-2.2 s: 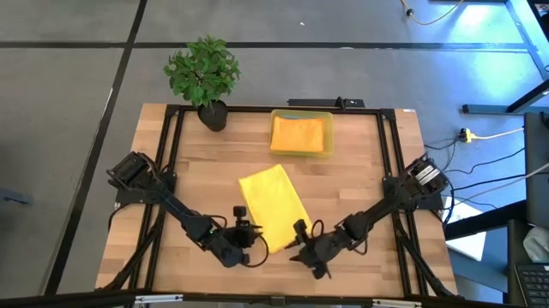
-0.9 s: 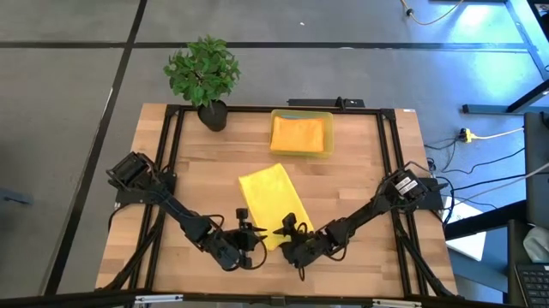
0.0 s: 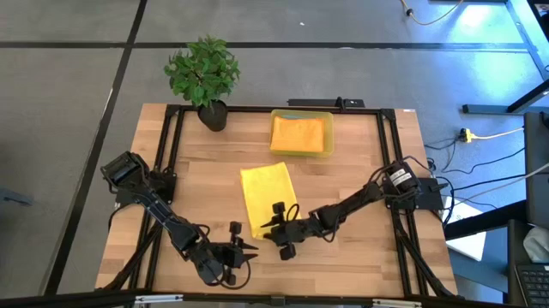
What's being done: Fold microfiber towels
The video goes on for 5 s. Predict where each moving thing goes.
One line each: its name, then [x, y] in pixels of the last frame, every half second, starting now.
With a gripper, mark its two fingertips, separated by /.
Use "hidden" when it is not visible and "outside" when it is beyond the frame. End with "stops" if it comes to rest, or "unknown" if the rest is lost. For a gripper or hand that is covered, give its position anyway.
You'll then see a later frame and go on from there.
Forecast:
robot's left gripper: [258, 250]/[258, 255] [256, 248]/[256, 254] [251, 231]/[251, 241] [255, 227]/[256, 240] [258, 224]/[261, 236] [255, 225]/[257, 236] [257, 218]/[261, 229] [251, 221]/[255, 232] [254, 218]/[258, 229] [252, 217]/[256, 228] [254, 221]/[257, 229]

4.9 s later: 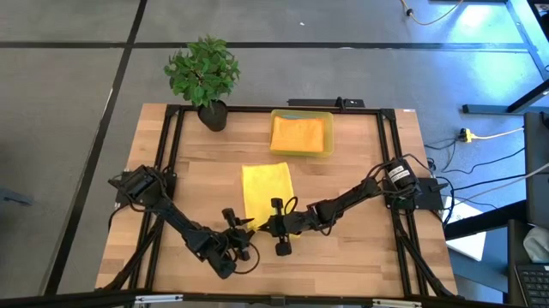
yellow microfiber towel: [269, 199] [270, 200] [270, 200] [270, 200] [270, 200] [270, 200] [270, 200] [269, 202] [269, 219] [265, 222] [263, 219]
robot's left gripper: [255, 219]/[258, 228] [254, 225]/[254, 225] [255, 227]/[255, 227] [254, 228]/[254, 228] [255, 228]/[255, 228] [255, 228]/[255, 228] [255, 228]/[255, 228] [255, 228]/[255, 228] [249, 250]/[249, 250] [250, 253]/[250, 253] [242, 246]/[242, 246]
robot's right gripper: [259, 230]/[258, 229] [258, 230]/[258, 229] [268, 235]/[267, 230] [303, 233]/[299, 226] [302, 232]/[297, 225] [299, 237]/[293, 228] [297, 236]/[293, 231] [295, 233]/[294, 232] [297, 251]/[297, 251] [293, 252]/[293, 252] [287, 242]/[287, 242]

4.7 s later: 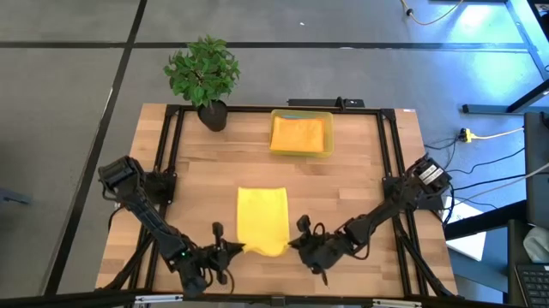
yellow microfiber towel: [263, 221] [263, 217] [264, 215] [262, 207] [263, 201] stops
robot's left gripper: [246, 247]/[246, 247] [242, 244]/[242, 244] [242, 235]/[242, 235] [239, 206]/[239, 206] [241, 198]/[241, 198] [241, 200]/[241, 200] [241, 199]/[241, 200] [238, 191]/[241, 197] [242, 193]/[245, 199] [243, 191]/[246, 196] [246, 191]/[249, 197]
robot's right gripper: [289, 246]/[289, 246] [287, 238]/[287, 238] [288, 228]/[288, 228] [284, 195]/[284, 195] [286, 185]/[286, 185] [285, 184]/[285, 184] [285, 184]/[286, 179] [283, 190]/[284, 184] [280, 200]/[280, 195] [279, 195]/[279, 194] [277, 194]/[277, 193]

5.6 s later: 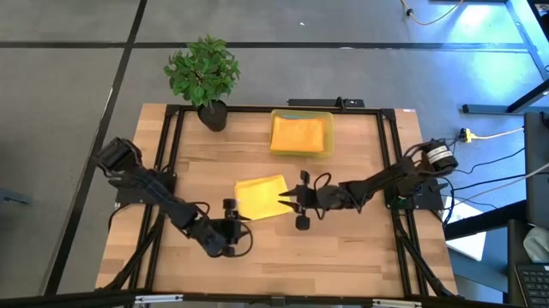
robot's left gripper: [251, 221]/[251, 231] [250, 213]/[248, 227] [249, 209]/[248, 221] [247, 211]/[246, 221] [246, 213]/[246, 223] [242, 210]/[243, 220] [241, 211]/[241, 222] [245, 221]/[244, 232] [242, 220]/[242, 232] [241, 213]/[241, 227] [240, 214]/[240, 218]
robot's right gripper: [278, 200]/[278, 195] [280, 202]/[281, 196] [289, 226]/[287, 219] [292, 217]/[288, 204] [290, 218]/[286, 204] [289, 219]/[285, 205] [286, 217]/[283, 203] [285, 216]/[283, 202] [285, 216]/[282, 202] [284, 218]/[281, 206] [284, 213]/[283, 208]

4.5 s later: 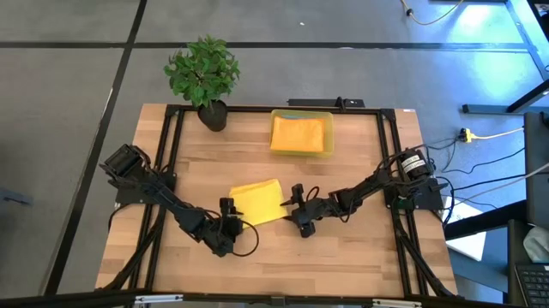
yellow microfiber towel: [258, 204] [259, 199] [266, 192] [282, 170] [298, 129] [301, 115] [301, 115] [301, 130] [299, 136] stops
robot's left gripper: [241, 213]/[241, 227] [240, 214]/[240, 218] [250, 205]/[250, 205] [263, 170]/[263, 170] [276, 124]/[276, 124] [281, 103]/[281, 103] [281, 108]/[281, 108] [286, 133]/[286, 133] [277, 145]/[277, 151] [279, 136]/[279, 145] [284, 131]/[286, 139]
robot's right gripper: [284, 218]/[281, 206] [284, 213]/[283, 208] [285, 206]/[285, 206] [300, 177]/[300, 176] [319, 127]/[320, 126] [328, 102]/[328, 102] [326, 106]/[326, 106] [320, 137]/[320, 136] [319, 151]/[320, 144] [312, 147]/[313, 138] [305, 142]/[306, 139]

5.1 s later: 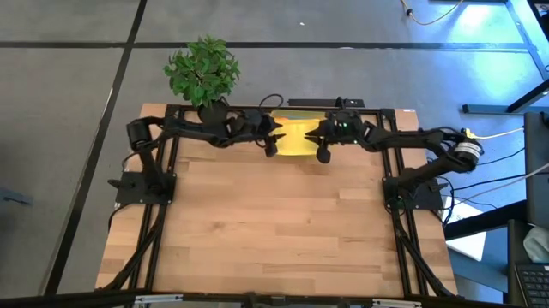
robot's left gripper: [283, 127]/[286, 135] [278, 120]/[282, 127] [277, 121]/[280, 127] [277, 121]/[281, 129] [285, 120]/[287, 129] [251, 149]/[251, 160] [219, 160]/[218, 166] [218, 168]/[218, 173] [219, 171]/[218, 175] [218, 170]/[218, 175] [219, 177]/[218, 182]
robot's right gripper: [304, 138]/[305, 135] [306, 135]/[307, 132] [306, 132]/[307, 129] [306, 133]/[308, 131] [310, 128]/[311, 122] [350, 130]/[351, 126] [361, 150]/[362, 147] [347, 154]/[347, 151] [346, 158]/[346, 157] [348, 148]/[348, 147] [345, 157]/[346, 156]

